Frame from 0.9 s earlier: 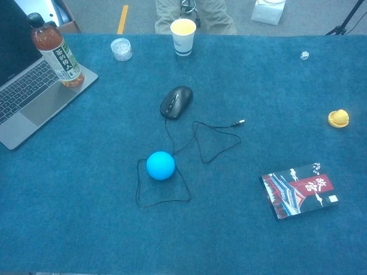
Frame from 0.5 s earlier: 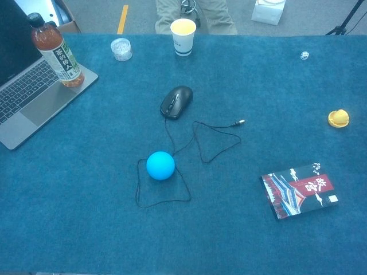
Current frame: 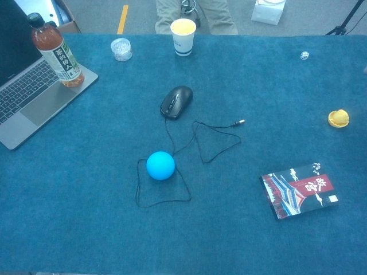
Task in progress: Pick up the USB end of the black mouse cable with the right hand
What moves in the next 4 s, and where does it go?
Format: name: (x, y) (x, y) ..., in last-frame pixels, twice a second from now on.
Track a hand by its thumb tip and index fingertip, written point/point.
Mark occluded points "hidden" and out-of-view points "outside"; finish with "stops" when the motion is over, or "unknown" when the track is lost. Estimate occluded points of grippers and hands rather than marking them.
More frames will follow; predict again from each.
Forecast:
USB plug of black mouse cable: (238, 123) (238, 123) (238, 123) (238, 123) (238, 123) (237, 123) (238, 110) (228, 85) (212, 58)
right robot hand: outside (306, 81)/(303, 62) (270, 105)/(266, 91) (249, 122)/(245, 112) (241, 128)/(237, 120) (237, 127)/(235, 120) (238, 112)/(236, 108) (227, 87)/(226, 82) (211, 61)/(210, 56)

